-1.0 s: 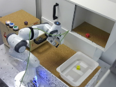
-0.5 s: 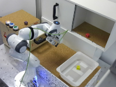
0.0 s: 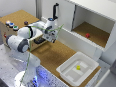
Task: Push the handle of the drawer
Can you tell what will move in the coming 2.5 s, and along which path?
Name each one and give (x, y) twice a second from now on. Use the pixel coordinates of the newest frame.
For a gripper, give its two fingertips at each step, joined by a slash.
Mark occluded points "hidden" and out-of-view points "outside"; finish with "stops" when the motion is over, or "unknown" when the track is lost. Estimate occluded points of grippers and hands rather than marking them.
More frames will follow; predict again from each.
wooden drawer with black handle: (36, 39) (34, 38) (32, 37) (30, 35) (28, 33) (27, 33)
gripper: (53, 40)/(47, 37) (49, 39)/(46, 37) (45, 36)/(45, 36) (41, 34)/(41, 34) (37, 32)/(37, 32) (39, 32)/(36, 31)

